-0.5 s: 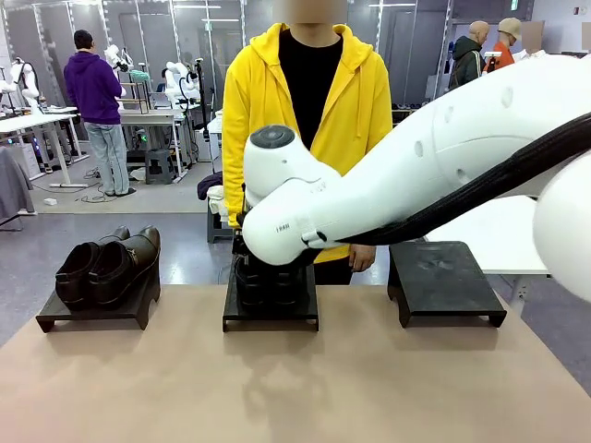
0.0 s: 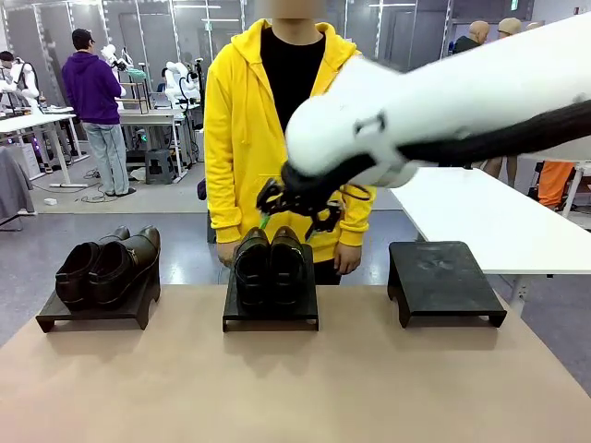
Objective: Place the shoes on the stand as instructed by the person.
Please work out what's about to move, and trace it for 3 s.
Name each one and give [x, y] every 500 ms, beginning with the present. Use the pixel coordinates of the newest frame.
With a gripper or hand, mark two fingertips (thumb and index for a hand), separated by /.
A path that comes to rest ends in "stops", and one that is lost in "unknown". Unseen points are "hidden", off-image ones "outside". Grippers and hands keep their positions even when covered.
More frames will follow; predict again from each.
human hand on the left: [236, 261]/[232, 269] [232, 266]/[228, 274] [228, 270]/[224, 279] stops
human hand on the right: [335, 269]/[339, 275] [330, 271]/[334, 278] stops
robot's right gripper: [302, 240]/[262, 227] [386, 235]/[362, 197] [515, 275]/[506, 224] [581, 290]/[578, 234] stops

